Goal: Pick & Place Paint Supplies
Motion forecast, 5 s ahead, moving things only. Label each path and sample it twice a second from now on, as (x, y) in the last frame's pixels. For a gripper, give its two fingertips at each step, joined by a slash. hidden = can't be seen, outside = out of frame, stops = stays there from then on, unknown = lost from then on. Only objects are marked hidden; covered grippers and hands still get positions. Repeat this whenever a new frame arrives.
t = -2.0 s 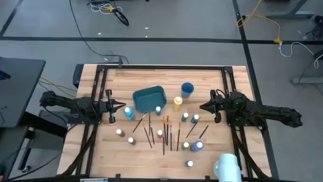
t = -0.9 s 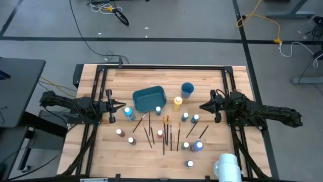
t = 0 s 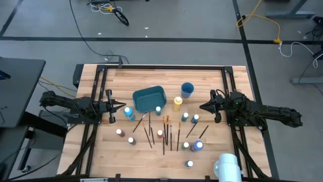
robot's left gripper: (126, 104)/(126, 105) (126, 104)/(126, 105) (126, 104)/(126, 105) (126, 108)/(126, 108) (122, 109)/(122, 110) (123, 97)/(123, 97) (122, 100)/(123, 105) (127, 98)/(127, 107) (132, 102)/(133, 109) (131, 102)/(133, 109) (132, 105)/(133, 109)
robot's right gripper: (200, 108)/(199, 107) (200, 108)/(199, 107) (200, 108)/(199, 107) (200, 108)/(199, 107) (200, 105)/(200, 104) (219, 83)/(220, 82) (214, 82)/(215, 80) (202, 87)/(205, 79) (199, 89)/(201, 82) stops

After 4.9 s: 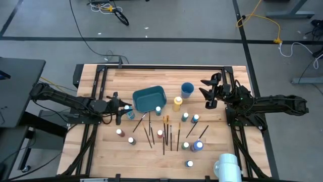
large turquoise paint bottle: (129, 113) (133, 105) (137, 98) (140, 94) stops
large yellow paint bottle: (177, 104) (177, 104) (177, 104) (177, 104) (177, 104) (177, 104) (177, 104) (177, 104) (176, 100) (174, 96) (160, 94)
robot's left gripper: (132, 105)/(132, 109) (132, 99)/(132, 104) (140, 91)/(141, 95) (142, 87)/(144, 91) (140, 86)/(143, 90) (140, 85)/(143, 89) (139, 83)/(142, 88) stops
robot's right gripper: (199, 88)/(201, 80) (200, 87)/(201, 80) (199, 87)/(200, 80) (195, 85)/(196, 78) (179, 87)/(180, 81) (174, 99)/(175, 93) (175, 101)/(175, 95) (176, 102)/(176, 96) (177, 99)/(177, 95) (176, 95)/(176, 91) (170, 90)/(170, 86)

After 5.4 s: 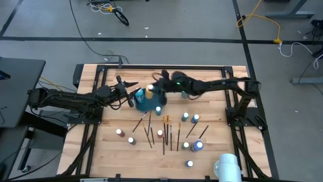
large dark blue paint bottle: (197, 146) (197, 146) (197, 146) (197, 146) (197, 146) (197, 146) (197, 146) (196, 146) (194, 145) (189, 118) (173, 94)
robot's left gripper: (138, 83)/(141, 88) (139, 84)/(141, 89) (139, 84)/(141, 90) (139, 85)/(141, 90) (139, 86)/(142, 91) (141, 90)/(143, 95) stops
robot's right gripper: (149, 89)/(149, 85) (144, 90)/(145, 86) (145, 90)/(146, 84) (159, 104)/(159, 98) (175, 136)/(173, 129) (188, 146)/(184, 139) (197, 149)/(193, 143) (196, 150)/(192, 144) (194, 149)/(191, 146) (198, 122)/(197, 117) (173, 89)/(175, 85)

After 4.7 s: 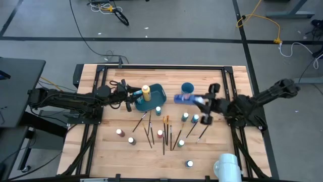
large dark blue paint bottle: (187, 100) (164, 90) (156, 91) stops
small teal paint bottle: (158, 111) (158, 111) (158, 111) (158, 111) (158, 111) (158, 111) (158, 111) (158, 111) (158, 110) (158, 108) (160, 97)
robot's right gripper: (192, 99)/(194, 94) (163, 86)/(165, 82) (152, 84)/(154, 81) (152, 84)/(154, 82) (151, 86)/(153, 83) (150, 86)/(152, 82) (155, 104)/(155, 98) (155, 110)/(156, 104) (155, 111)/(157, 104) (156, 109)/(157, 106) (159, 95)/(161, 92)

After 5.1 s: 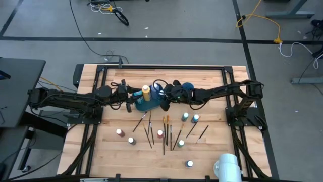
small dark green paint bottle: (185, 117) (185, 117) (185, 117) (185, 117) (185, 117) (185, 117) (185, 117) (175, 113) (167, 106) (163, 99) (161, 94)
robot's right gripper: (159, 95)/(161, 91) (159, 95)/(161, 92) (157, 94)/(160, 90) (156, 99)/(158, 93) (172, 118)/(172, 112) (182, 119)/(181, 113) (183, 117)/(183, 111) (178, 115)/(178, 111) (163, 103)/(164, 99) (162, 100)/(163, 96) (162, 98)/(163, 95)

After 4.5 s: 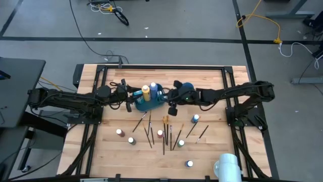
small dark green paint bottle: (163, 99) (161, 94) (159, 91) (154, 96) (150, 102) (148, 104) (149, 106) stops
small black paint bottle: (132, 141) (132, 141) (132, 141) (132, 141) (132, 141) (132, 141) (132, 141) (132, 141) (133, 141) (139, 134) (144, 109)
robot's left gripper: (142, 89)/(143, 94) (142, 89)/(143, 94) (142, 89)/(143, 94) (142, 89)/(143, 94) (142, 94)/(143, 99) (143, 100)/(143, 106) (136, 130)/(133, 135) (134, 135)/(129, 142) (136, 137)/(132, 144) (141, 133)/(139, 137) (148, 102)/(150, 106)
robot's right gripper: (162, 100)/(163, 96) (162, 98)/(163, 95) (163, 97)/(163, 93) (162, 97)/(163, 92) (161, 98)/(162, 93) (160, 111)/(160, 105) (159, 120)/(158, 114) stops

